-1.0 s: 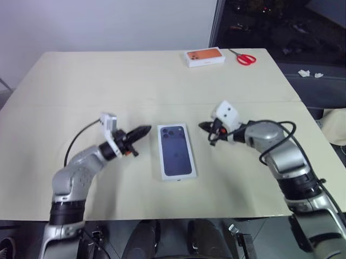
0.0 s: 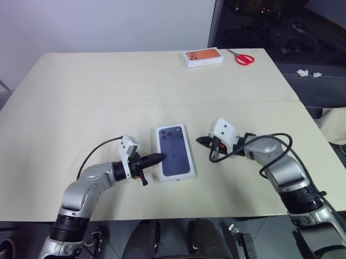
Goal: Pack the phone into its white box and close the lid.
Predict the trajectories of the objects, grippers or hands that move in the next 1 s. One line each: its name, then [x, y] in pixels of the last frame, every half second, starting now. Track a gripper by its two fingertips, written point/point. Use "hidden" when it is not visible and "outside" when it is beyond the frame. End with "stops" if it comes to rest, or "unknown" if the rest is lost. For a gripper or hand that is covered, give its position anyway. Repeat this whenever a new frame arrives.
right gripper: [196, 139]/[197, 141] [192, 145]/[193, 147] [189, 165]/[190, 167]

